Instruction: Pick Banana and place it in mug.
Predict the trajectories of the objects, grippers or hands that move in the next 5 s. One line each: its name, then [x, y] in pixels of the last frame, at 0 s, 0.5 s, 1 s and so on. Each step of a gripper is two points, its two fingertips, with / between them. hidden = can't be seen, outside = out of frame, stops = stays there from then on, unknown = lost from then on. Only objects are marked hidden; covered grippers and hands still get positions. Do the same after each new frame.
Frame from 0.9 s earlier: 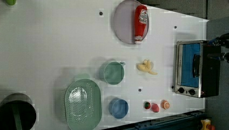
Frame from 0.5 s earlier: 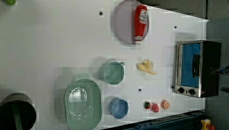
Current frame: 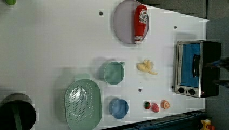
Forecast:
peeled toy banana: [146, 68] [146, 68] [146, 68] [146, 69] [156, 69] [170, 67] [188, 62] [169, 66] [142, 79] [126, 80] [117, 79]
robot gripper: [204, 66]/[213, 82] [166, 70]/[176, 81] [147, 70]/[156, 77] [143, 70]/[151, 75] [152, 69]/[158, 73] [167, 67]/[173, 71] [185, 63]/[192, 68] [166, 68]/[171, 70] [139, 81]/[144, 83] [124, 81]/[128, 82] [114, 79]/[119, 80]

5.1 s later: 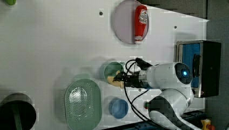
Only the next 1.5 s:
peeled toy banana: [116, 80] [113, 75] stops
robot gripper: [113, 80]/[118, 80] [118, 75]/[123, 74] [171, 58]/[183, 72] [226, 56]/[228, 71]

